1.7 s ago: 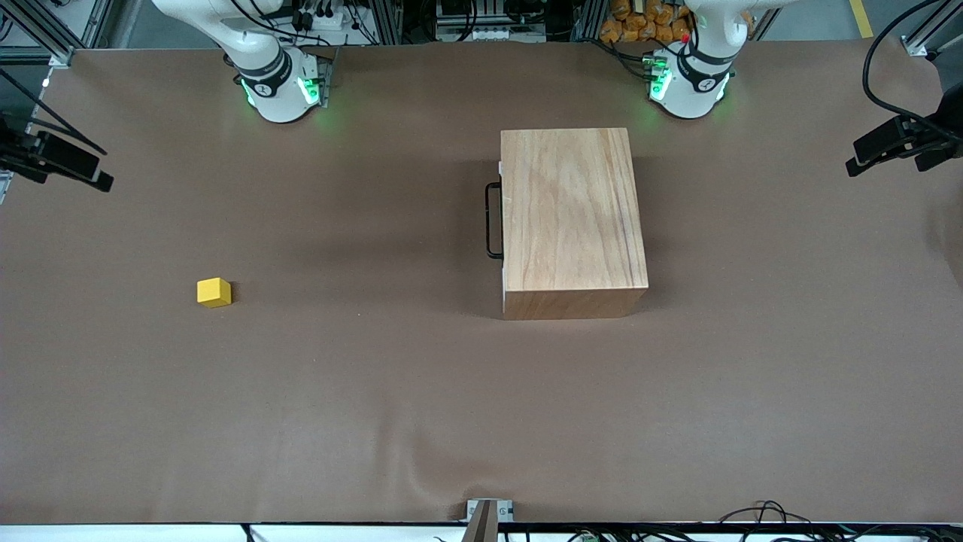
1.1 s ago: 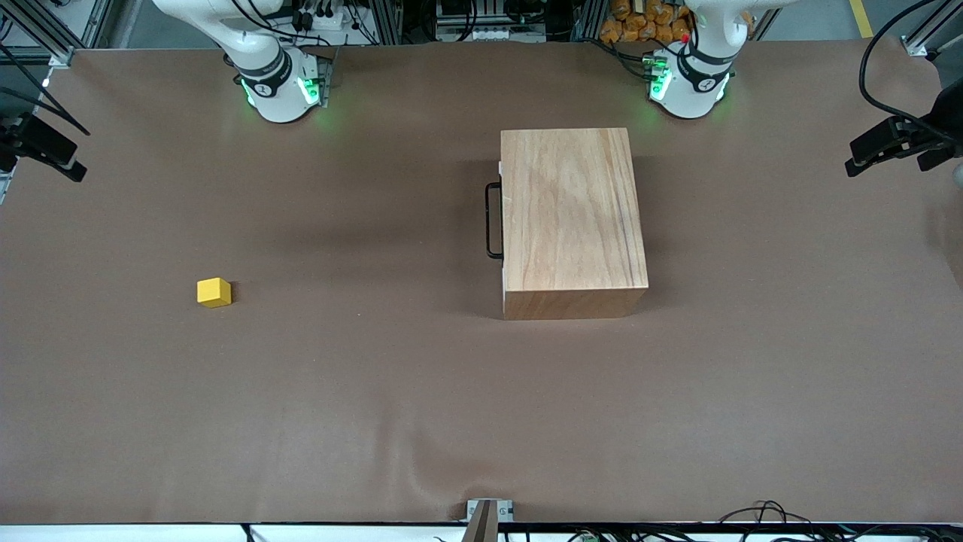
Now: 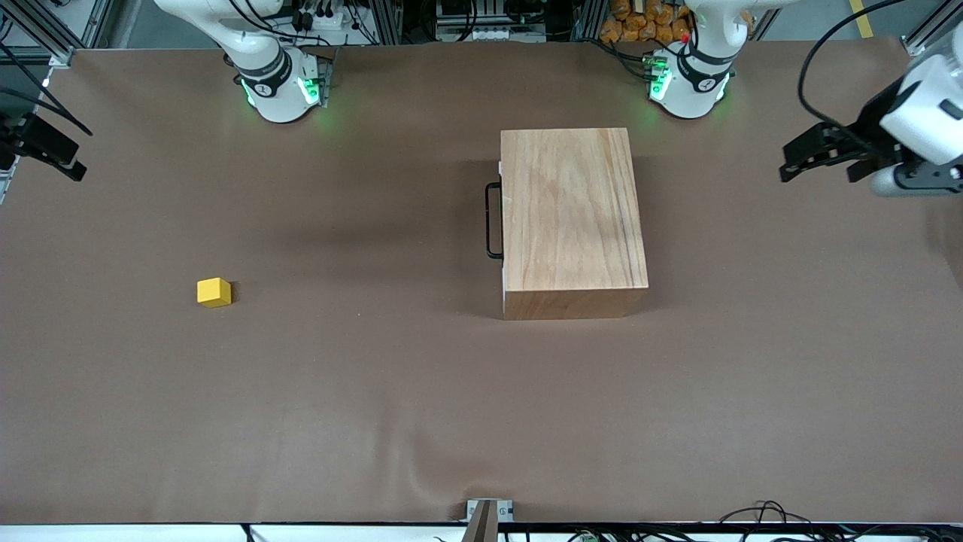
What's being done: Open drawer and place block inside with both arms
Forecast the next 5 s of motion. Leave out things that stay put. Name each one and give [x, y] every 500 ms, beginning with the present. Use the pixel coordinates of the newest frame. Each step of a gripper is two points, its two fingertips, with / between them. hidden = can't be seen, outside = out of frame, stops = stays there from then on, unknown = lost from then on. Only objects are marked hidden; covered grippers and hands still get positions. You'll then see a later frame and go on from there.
robot's left gripper: [782, 177]/[845, 176] [645, 212]/[703, 210] [514, 212]/[569, 211] [456, 205]/[506, 200] [439, 216]/[484, 208] [441, 222]/[484, 214] [447, 228]/[487, 223] stops

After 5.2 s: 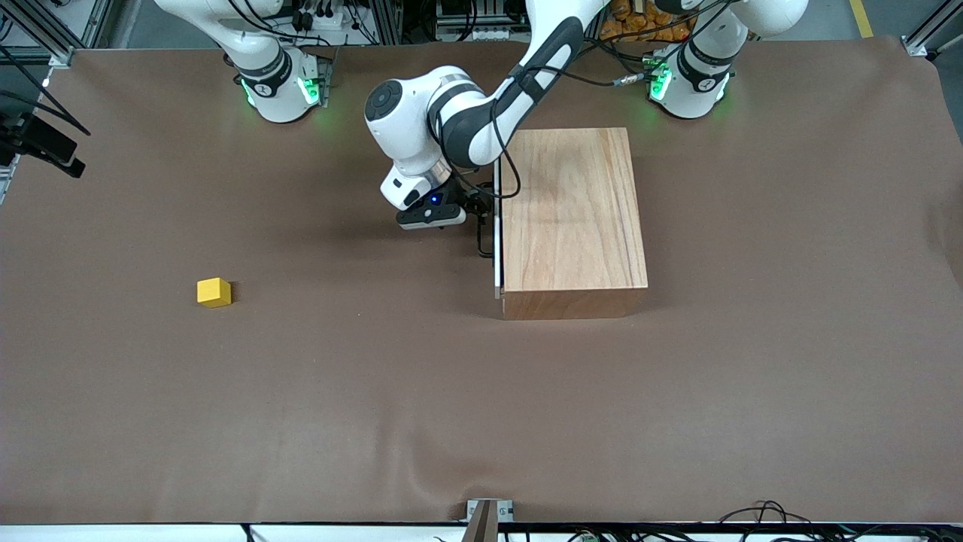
wooden drawer with black handle: [555, 221] [544, 221] [531, 221] [526, 221] [524, 221] [517, 221] [508, 222] [501, 223] stops
robot's left gripper: [442, 225]/[481, 220] [428, 223]/[468, 219] [415, 220]/[456, 218] [407, 219]/[448, 217] [406, 219]/[447, 218] [399, 219]/[441, 219] [389, 212]/[431, 213] [381, 208]/[423, 210] [372, 205]/[415, 208] [374, 198]/[426, 198] [530, 218]/[591, 210]
robot's right gripper: [13, 160]/[80, 171] [13, 160]/[80, 171] [13, 160]/[80, 171] [13, 160]/[80, 171] [13, 160]/[80, 171] [13, 160]/[79, 171] [13, 162]/[80, 173] [13, 162]/[80, 173] [13, 162]/[79, 173] [19, 165]/[84, 176] [79, 215]/[136, 224]

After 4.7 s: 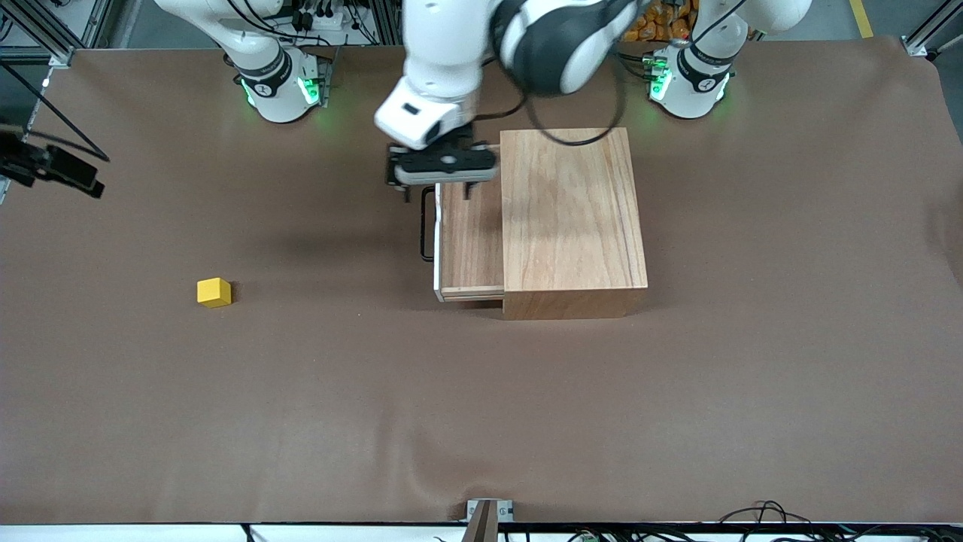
yellow block: [214, 292] [214, 292] [214, 292] [214, 292] [218, 290] [241, 278] [264, 265] [351, 238] [439, 214] [472, 220] [468, 223]
robot's left gripper: [407, 199]/[462, 196] [613, 231]/[676, 220] [772, 222]/[840, 216] [788, 174]/[851, 169] [819, 171]/[882, 165] [818, 156]/[882, 152] [841, 141]/[905, 135] [834, 143]/[898, 138] [835, 154]/[899, 149] [831, 162]/[895, 157] [830, 166]/[893, 161]
robot's right gripper: [36, 181]/[99, 192] [100, 231]/[153, 240] [153, 285]/[197, 283] [174, 295]/[212, 290] [190, 294]/[223, 289] [199, 292]/[221, 288] [227, 268]/[253, 268] [349, 232]/[376, 233] [430, 205]/[457, 207] [455, 216]/[480, 219] [446, 219]/[489, 226]

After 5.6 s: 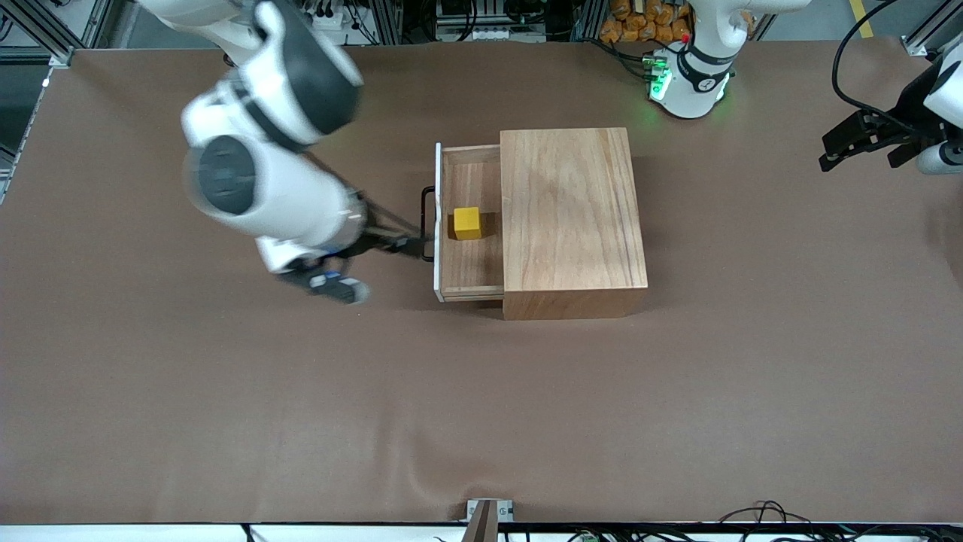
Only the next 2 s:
robot's right gripper: [367, 237]/[415, 251] [222, 253]/[263, 278] [74, 206]/[134, 215] [22, 166]/[89, 178] [33, 164]/[97, 175]

